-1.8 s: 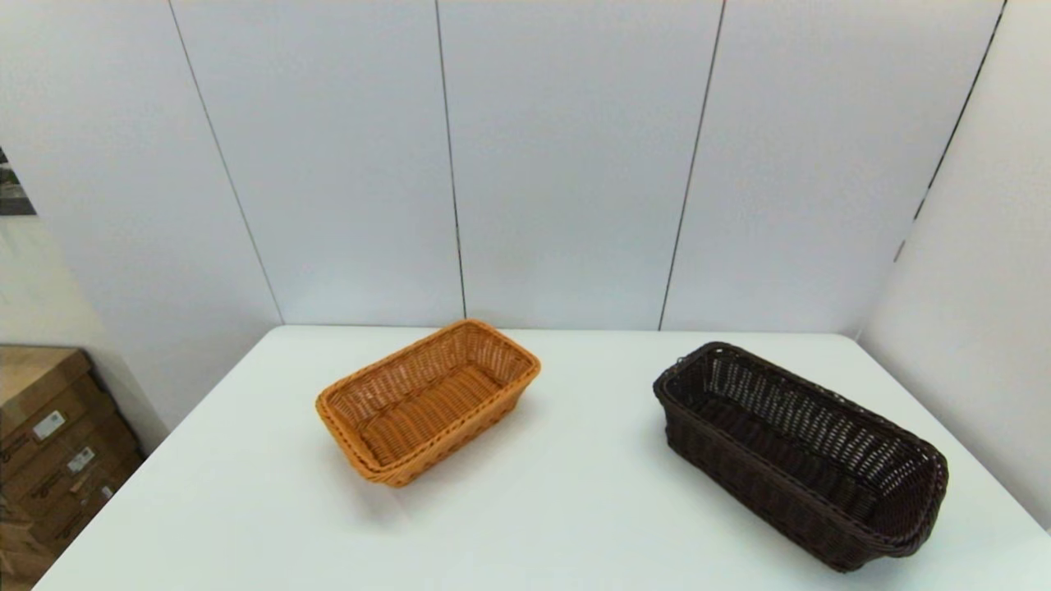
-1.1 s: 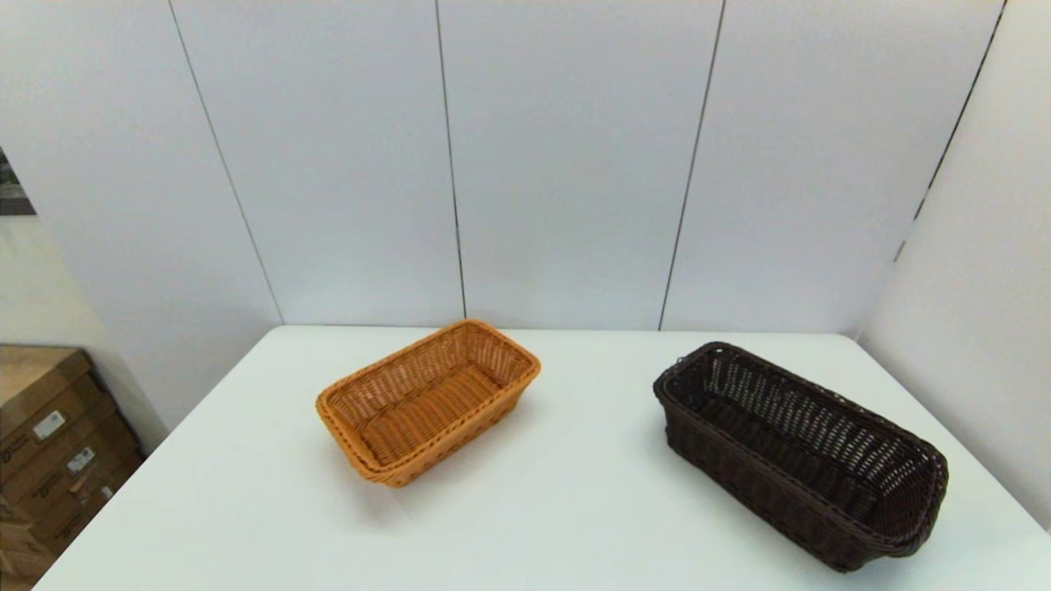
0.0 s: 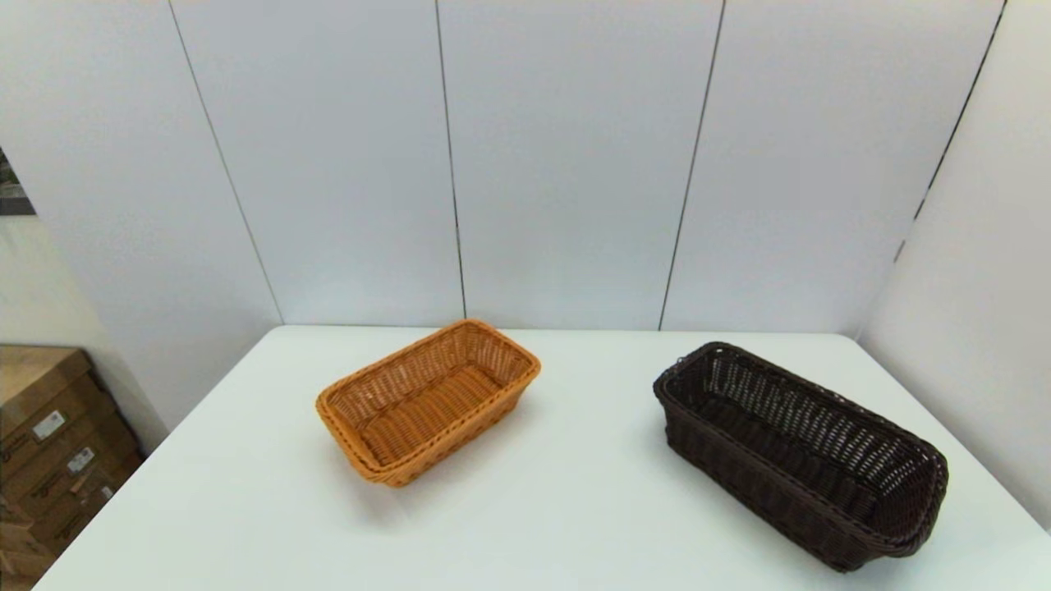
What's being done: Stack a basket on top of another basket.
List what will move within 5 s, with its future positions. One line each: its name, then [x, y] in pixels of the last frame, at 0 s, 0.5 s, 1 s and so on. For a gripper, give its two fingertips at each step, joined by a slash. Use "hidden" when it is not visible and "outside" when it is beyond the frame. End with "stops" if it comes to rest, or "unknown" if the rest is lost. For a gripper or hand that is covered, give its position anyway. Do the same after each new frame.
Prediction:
robot's left gripper: outside outside [19, 544]/[136, 558] [126, 455]/[226, 439] [191, 444]/[278, 408] [212, 472]/[298, 430] [259, 459]/[338, 415] [294, 462]/[367, 422] [307, 469]/[376, 432] [318, 472]/[372, 443] [343, 459]/[353, 453]

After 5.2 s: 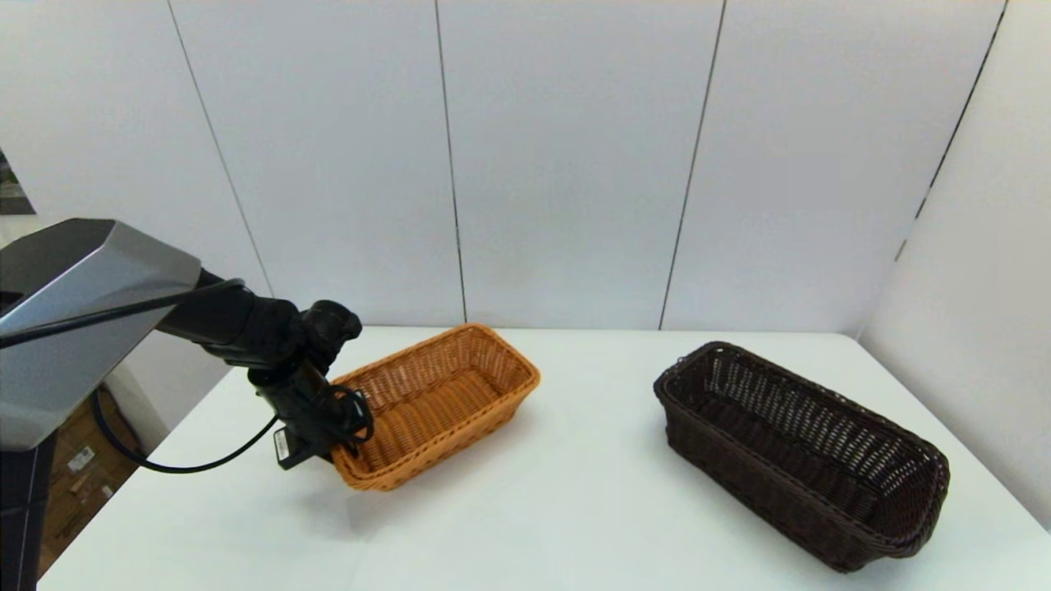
orange wicker basket: [429, 409] [444, 412] [467, 409] [506, 439] [518, 446] [522, 445] [527, 443] stops
robot's left gripper: [344, 461]/[353, 456] [354, 444]/[363, 439] [367, 426]/[376, 422] [403, 448]/[412, 445] [418, 450]/[427, 447] [424, 450]/[433, 448] [433, 451]/[441, 449] [437, 446]/[446, 443] [438, 445]/[446, 442] [432, 449]/[451, 443] [419, 448]/[465, 434]

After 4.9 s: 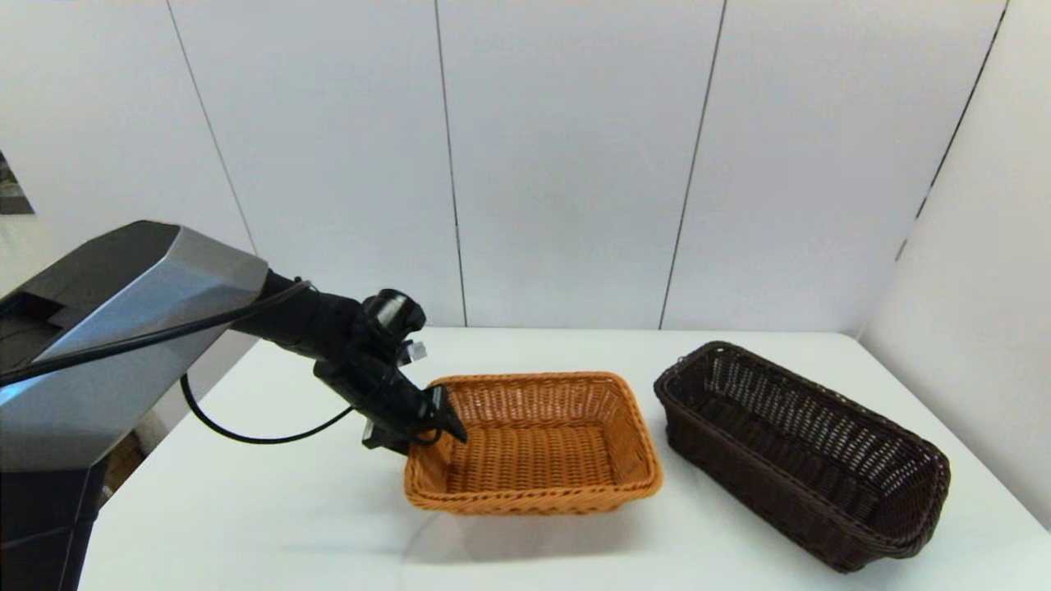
robot's left gripper: [420, 451]/[464, 438] [391, 393]/[450, 377] [285, 374]/[366, 372] [128, 466]/[208, 501] [70, 508]/[147, 562] outside outside outside outside outside outside

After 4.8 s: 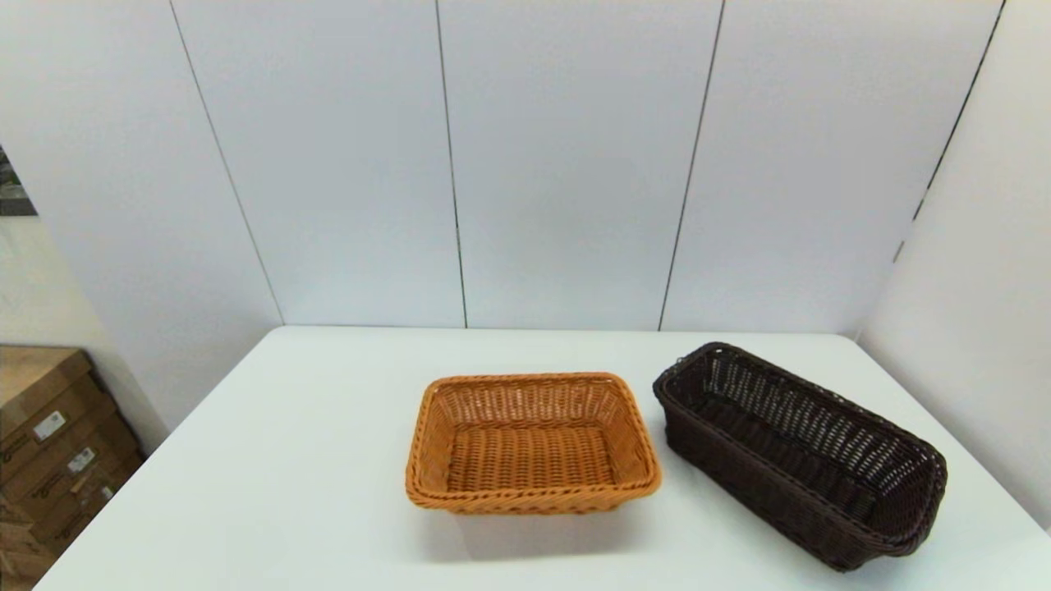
robot's right gripper: outside outside outside outside outside [1007, 560]/outside [907, 468]/[1009, 480] [876, 465]/[992, 517] [853, 470]/[962, 527] [845, 473]/[944, 526] [845, 483]/[939, 536]

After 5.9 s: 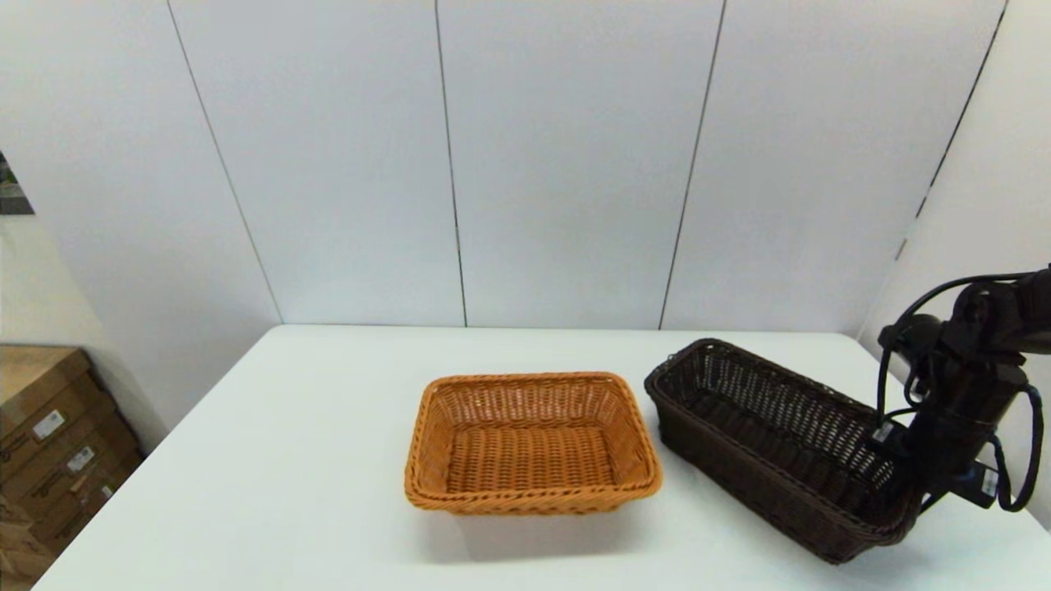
dark brown wicker basket: [788, 447] [796, 431] [809, 369] [806, 327] [759, 371] [716, 483] [662, 462] [612, 454] [581, 434] [562, 406] [530, 413]
robot's right gripper: [885, 505]/[898, 513] [891, 467]/[903, 476] [913, 407]/[924, 416] [908, 363]/[917, 374] [854, 379]/[862, 387] [816, 437]/[821, 440] [750, 419]/[757, 421] [689, 405]/[696, 406] [668, 407]/[675, 408] [655, 380]/[663, 383] [632, 389]/[641, 392]

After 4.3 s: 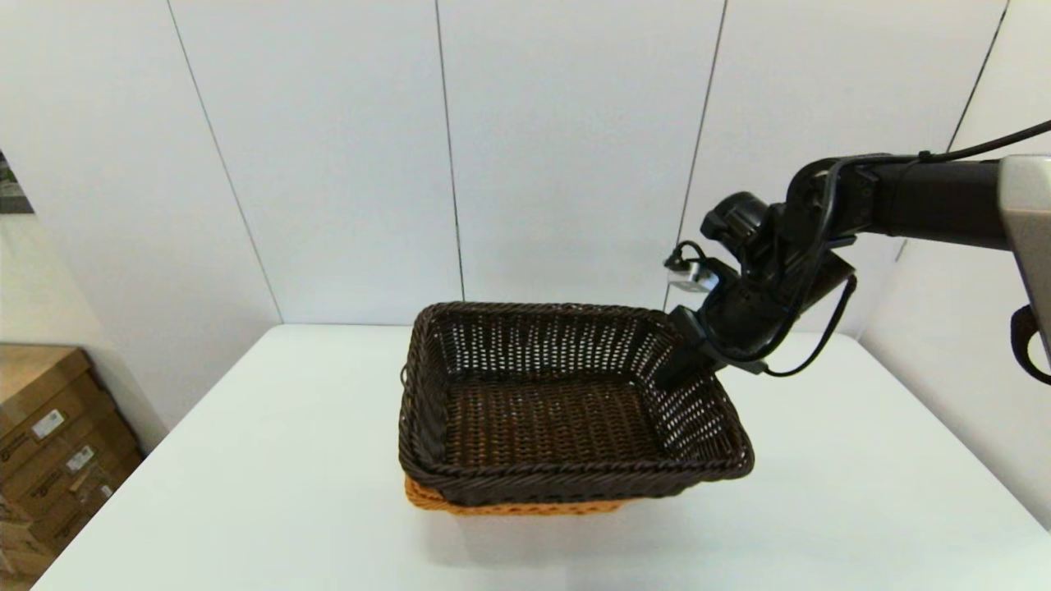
dark brown wicker basket: [570, 405] [544, 408] [502, 422] [486, 405] [499, 394] [513, 389] [524, 392] [531, 399] [534, 403] [535, 404] [530, 411]
robot's right gripper: [657, 384]/[665, 386] [641, 385]/[649, 387] [609, 391]/[617, 393] [594, 384]/[603, 387] [599, 379]/[608, 382] [604, 377]/[612, 380] [612, 379]/[620, 382] [619, 383]/[626, 385] stops

